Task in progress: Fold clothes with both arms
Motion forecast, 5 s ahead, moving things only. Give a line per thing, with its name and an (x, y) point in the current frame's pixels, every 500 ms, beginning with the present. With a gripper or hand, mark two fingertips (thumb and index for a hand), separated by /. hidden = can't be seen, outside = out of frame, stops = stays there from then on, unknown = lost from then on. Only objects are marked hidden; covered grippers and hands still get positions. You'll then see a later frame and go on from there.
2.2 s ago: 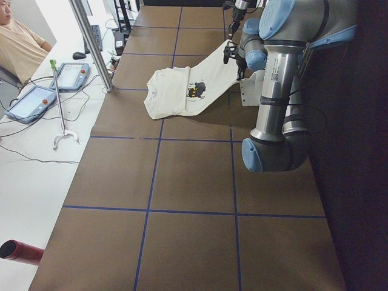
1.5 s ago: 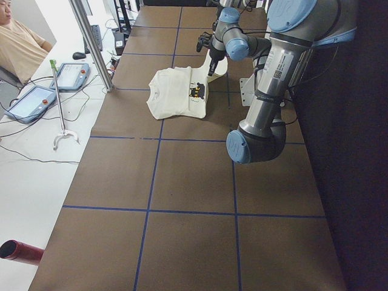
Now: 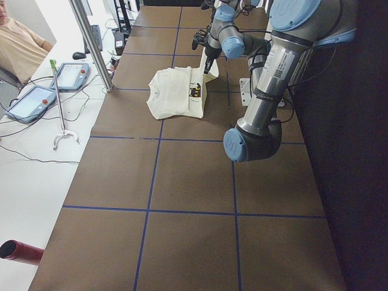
robot's left gripper: (205, 73)/(205, 73) (205, 75)/(205, 75) (196, 80)/(196, 80) (181, 89)/(181, 89) (165, 97)/(165, 97) (156, 105)/(156, 105) (155, 110)/(155, 109) (160, 107)/(165, 99) (181, 118)/(186, 107) (191, 120)/(194, 111) (195, 119)/(197, 110)
robot's right gripper: (208, 41)/(208, 41) (207, 44)/(207, 44) (199, 39)/(199, 38) (187, 41)/(187, 41) (175, 48)/(175, 48) (167, 56)/(167, 56) (164, 60)/(164, 60) (165, 56)/(167, 52) (166, 54)/(169, 48) stops

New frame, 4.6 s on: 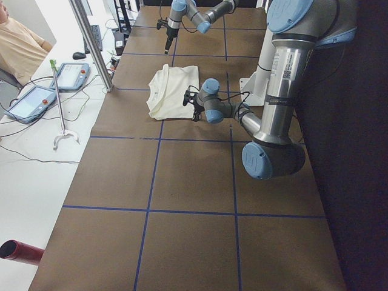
cream T-shirt: (173, 93) (173, 93) (173, 93) (171, 94) (164, 99) (157, 104) (153, 107) (152, 108) stops
robot's left gripper: (193, 120)/(195, 111) (196, 119)/(198, 110) (198, 119)/(200, 111) (198, 116)/(198, 115) (176, 121)/(176, 121) (131, 126)/(131, 125) (112, 120)/(113, 119) (104, 122)/(113, 113) (106, 122)/(117, 112) stops
robot's right gripper: (166, 54)/(168, 48) (166, 54)/(168, 48) (166, 54)/(168, 48) (166, 54)/(169, 48) (166, 54)/(169, 48) (166, 53)/(168, 47) (166, 53)/(169, 48) (167, 65)/(171, 60) (170, 81)/(174, 78) (171, 87)/(175, 83) (174, 89)/(177, 85)

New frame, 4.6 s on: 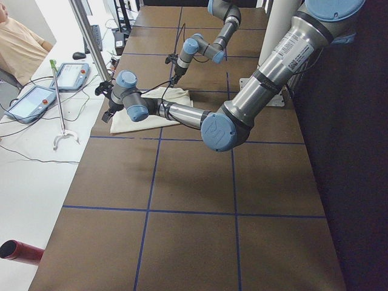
cream T-shirt: (152, 110) (152, 110) (152, 110) (152, 110) (162, 102) (172, 95) (180, 89) stops
robot's right gripper: (172, 88)/(176, 84) (174, 90)/(178, 86) (175, 90)/(178, 86) (177, 91)/(179, 88) (177, 88)/(177, 88) (188, 74)/(188, 74) (207, 71)/(207, 71) (210, 72)/(210, 66) (217, 79)/(213, 70) (219, 80)/(214, 73) (218, 80)/(216, 76)

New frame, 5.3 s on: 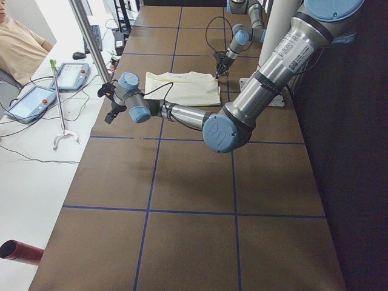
human hand on the left: outside outside (7, 18)/(9, 15) (6, 18)/(7, 15) (6, 18)/(4, 16) (13, 23)/(12, 22) (35, 36)/(39, 37) (44, 41)/(50, 43) (48, 43)/(54, 46) (51, 45)/(58, 48) (52, 45)/(59, 47)
robot's left gripper: (109, 123)/(120, 112) (109, 123)/(120, 112) (111, 123)/(121, 112) (112, 123)/(122, 112) (119, 117)/(128, 105) (149, 103)/(154, 90) (186, 97)/(187, 84) (210, 100)/(208, 92) (216, 104)/(215, 96) (219, 104)/(218, 97) (219, 104)/(218, 98)
robot's right gripper: (216, 78)/(216, 78) (213, 74)/(213, 74) (216, 72)/(216, 72) (219, 74)/(219, 71) (213, 65)/(214, 61) (204, 55)/(205, 52) (203, 51)/(203, 49) stops

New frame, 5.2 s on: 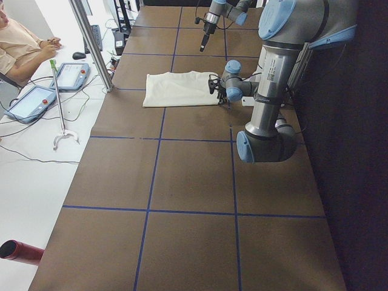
robot's left gripper: (219, 104)/(218, 98) (220, 104)/(219, 99) (220, 101)/(220, 101) (220, 99)/(220, 99) stops
robot's right gripper: (201, 52)/(202, 50) (201, 52)/(202, 50) (200, 53)/(202, 51) (199, 60)/(203, 59) (200, 71)/(205, 67) (202, 75)/(205, 71) (203, 76)/(206, 72) (204, 76)/(207, 72) (204, 76)/(206, 72) (203, 76)/(206, 73) (204, 75)/(204, 75)

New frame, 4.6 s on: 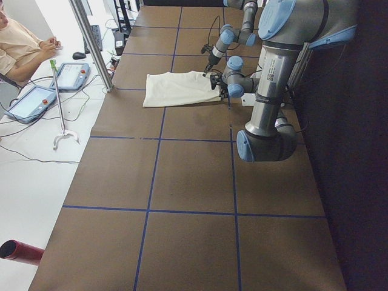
cream T-shirt: (182, 89) (184, 87) (187, 86) (194, 85) (196, 86) (192, 89) (190, 89) (188, 90) stops
robot's left gripper: (220, 96)/(220, 96) (221, 95)/(221, 94) (228, 77)/(228, 77) (232, 66)/(232, 66) (207, 70)/(207, 70) (185, 80)/(185, 79) (177, 89)/(177, 89) (175, 91)/(177, 85) (175, 93)/(178, 82) stops
robot's right gripper: (204, 76)/(205, 74) (204, 74)/(204, 74) (207, 60)/(207, 60) (212, 52)/(212, 51) (198, 58)/(199, 58) (187, 66)/(188, 66) (180, 73)/(180, 73) (177, 72)/(180, 68) (181, 67)/(184, 63) (188, 78)/(189, 71) (184, 84)/(185, 76)

